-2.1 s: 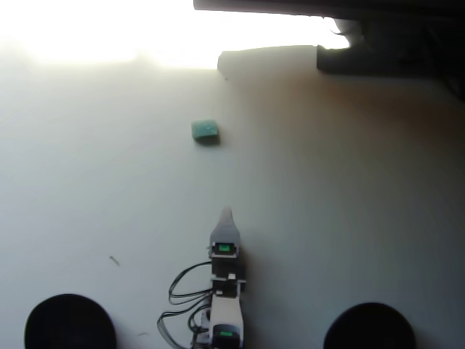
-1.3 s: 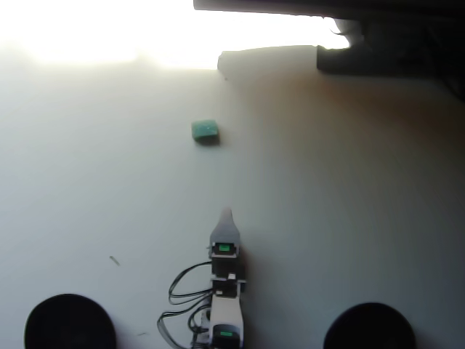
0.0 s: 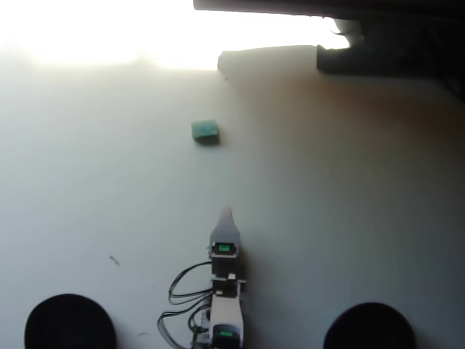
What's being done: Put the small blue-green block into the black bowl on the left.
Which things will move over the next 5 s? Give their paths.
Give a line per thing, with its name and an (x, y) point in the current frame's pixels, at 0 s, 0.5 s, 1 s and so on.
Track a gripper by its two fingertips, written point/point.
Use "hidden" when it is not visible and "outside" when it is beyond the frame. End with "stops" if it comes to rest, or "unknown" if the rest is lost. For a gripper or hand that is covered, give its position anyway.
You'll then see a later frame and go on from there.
small blue-green block: (205, 131) (205, 131) (205, 131) hidden hidden hidden (209, 139) (207, 140) (206, 145) stops
gripper: (229, 202)/(227, 222) (224, 202)/(223, 222) (214, 200)/(216, 223) (206, 166)/(209, 190) (206, 135)/(207, 162) (206, 116)/(206, 145) (216, 130)/(215, 159) (209, 138)/(210, 167) (210, 153)/(211, 165) (208, 138)/(210, 166) (208, 153)/(210, 180)

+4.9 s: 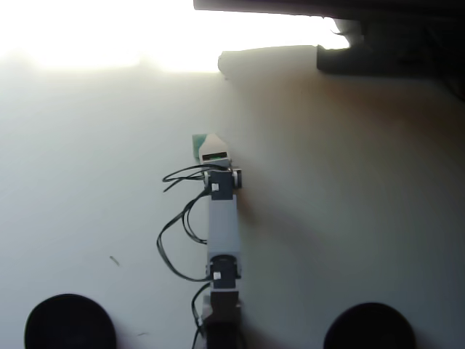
small blue-green block: (206, 145) (206, 145) hidden (209, 153) (142, 184) (104, 271) (75, 341) (80, 345) stops
gripper: (214, 155)/(215, 182) (201, 146)/(204, 173) (205, 158)/(205, 171) (208, 168)/(208, 177) (151, 198)/(155, 207) (84, 304)/(94, 305) (96, 341)/(105, 340) (80, 346)/(105, 341) (97, 215)/(118, 233) (188, 189)/(197, 215) (215, 200)/(216, 225)

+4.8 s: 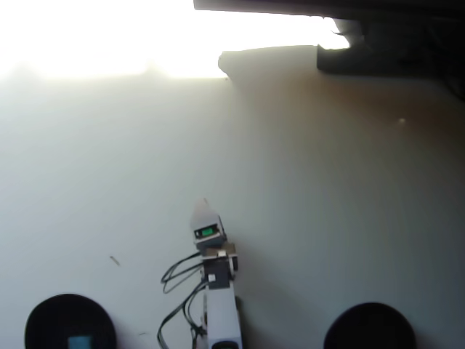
gripper: (205, 200)/(211, 225) (227, 197)/(224, 221) stops

